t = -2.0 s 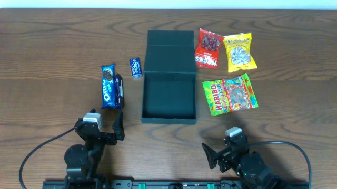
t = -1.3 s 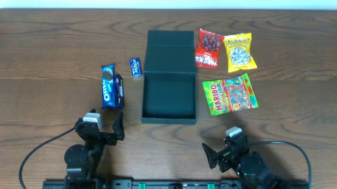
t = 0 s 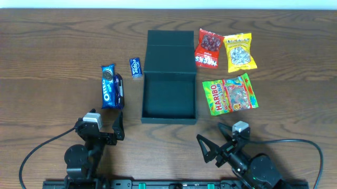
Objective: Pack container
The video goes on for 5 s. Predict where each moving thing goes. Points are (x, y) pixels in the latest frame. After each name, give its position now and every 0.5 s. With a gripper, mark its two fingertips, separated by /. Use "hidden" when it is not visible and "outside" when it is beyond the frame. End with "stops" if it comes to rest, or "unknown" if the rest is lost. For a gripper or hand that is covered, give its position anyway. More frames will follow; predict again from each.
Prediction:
green Haribo candy bag: (230, 94) (230, 94) (230, 94) (230, 94) (230, 94) (225, 96) (225, 93) (219, 92) (201, 94) (184, 97) (177, 98)
right gripper: (198, 135)/(219, 124) (201, 126)/(225, 116) (210, 99)/(235, 93) (220, 90)/(242, 89) (220, 93)/(236, 92) (216, 93)/(232, 91) (218, 92)/(230, 90) (213, 92)/(223, 89) (200, 96)/(208, 91) (187, 100)/(193, 92) (180, 104)/(187, 93)

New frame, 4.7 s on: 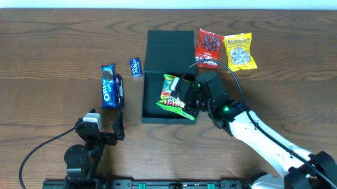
blue Oreo pack: (108, 87) (108, 87) (108, 87) (108, 87) (108, 87) (108, 87) (108, 87) (106, 87) (104, 85) (115, 86) (132, 91)
left gripper: (93, 109)/(121, 112) (93, 109)/(121, 111) (93, 109)/(121, 111) (90, 102)/(118, 103) (87, 91)/(115, 92) (91, 86)/(116, 87) (96, 82)/(116, 83) (99, 85)/(112, 85) (98, 82)/(111, 82) (108, 81)/(123, 82) (126, 84)/(141, 86)
right gripper: (182, 102)/(187, 93) (178, 106)/(187, 93) (174, 110)/(187, 93) (181, 100)/(198, 84) (194, 83)/(213, 70) (200, 74)/(221, 65) (205, 67)/(227, 60) (205, 66)/(228, 60) (211, 63)/(234, 59) (217, 61)/(240, 57) (220, 59)/(243, 57)

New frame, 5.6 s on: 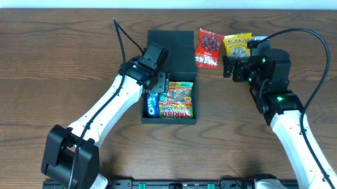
yellow Hacks candy bag: (240, 53) (240, 53) (240, 53) (240, 52) (240, 53) (226, 36) (170, 29) (154, 24) stops
left gripper: (147, 88)/(164, 91) (144, 79)/(161, 82) (121, 72)/(141, 74) (122, 72)/(142, 74) (122, 72)/(142, 74) (109, 67)/(131, 66) (100, 64)/(123, 63) (96, 58)/(119, 55) (118, 30)/(130, 40) (135, 22)/(146, 34) (149, 21)/(162, 30)
right gripper: (224, 57)/(247, 56) (224, 56)/(247, 54) (223, 34)/(244, 34) (231, 46)/(247, 47) (234, 48)/(245, 50) (226, 36)/(236, 34) (181, 39)/(190, 29) (168, 44)/(177, 25) (193, 40)/(210, 30) (203, 41)/(222, 36) (208, 44)/(228, 40)

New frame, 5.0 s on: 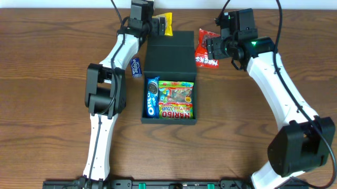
yellow Hacks candy bag: (153, 24) (155, 23) (156, 23) (155, 22) (153, 23) (138, 29) (143, 30) (153, 30) (163, 28) (169, 26) (158, 56)
left gripper: (149, 21)/(162, 30) (149, 24)/(159, 33) (148, 26)/(156, 33) (147, 27)/(153, 34) (145, 28)/(150, 35) (131, 30)/(137, 37) (135, 29)/(140, 36) (144, 27)/(148, 33) (152, 24)/(156, 30) (158, 23)/(160, 31) (148, 50)/(149, 58)
right gripper: (208, 44)/(228, 40) (207, 44)/(228, 41) (207, 44)/(228, 41) (207, 45)/(228, 41) (207, 45)/(228, 42) (207, 46)/(228, 43) (216, 47)/(230, 39) (226, 48)/(233, 35) (234, 49)/(236, 31) stops

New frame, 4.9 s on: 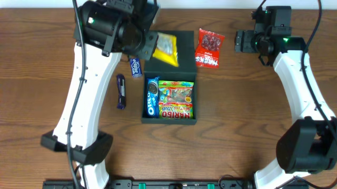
yellow Hacks candy bag: (161, 48) (146, 86) (166, 83) (179, 82) (184, 82) (178, 88) (175, 91) stops
left gripper: (151, 42)/(153, 50) (138, 80)/(136, 89) (154, 77)/(152, 85) (165, 76)/(163, 83) (171, 77)/(168, 85) (169, 82)/(166, 92) (170, 79)/(166, 92) (172, 75)/(166, 91) stops
right gripper: (236, 50)/(237, 32) (235, 52)/(236, 34) (233, 54)/(234, 36) (232, 55)/(233, 37) (231, 55)/(233, 37) (232, 56)/(233, 37) (229, 49)/(229, 31) (217, 44)/(216, 27) (208, 48)/(214, 39) (207, 51)/(221, 51) (211, 52)/(219, 52)

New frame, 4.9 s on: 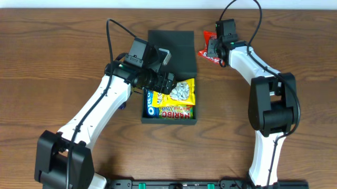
red Hacks candy bag: (213, 48) (218, 53) (200, 51) (173, 97) (174, 106) (179, 107) stops
left gripper: (172, 75)/(166, 91) (163, 72)/(158, 92) (134, 75)/(130, 99) (125, 80)/(121, 109) (125, 80)/(121, 110) (125, 80)/(120, 110) (124, 80)/(120, 110) (123, 80)/(119, 110) (124, 80)/(120, 110) (125, 78)/(122, 105) (127, 75)/(125, 98)
right gripper: (210, 51)/(219, 51) (215, 55)/(223, 55) (203, 54)/(204, 45) (178, 95)/(181, 88) (176, 104)/(183, 100) (178, 104)/(187, 102) (177, 103)/(191, 105) (178, 97)/(193, 103) (177, 101)/(191, 106) (176, 96)/(190, 103) (175, 87)/(190, 95)

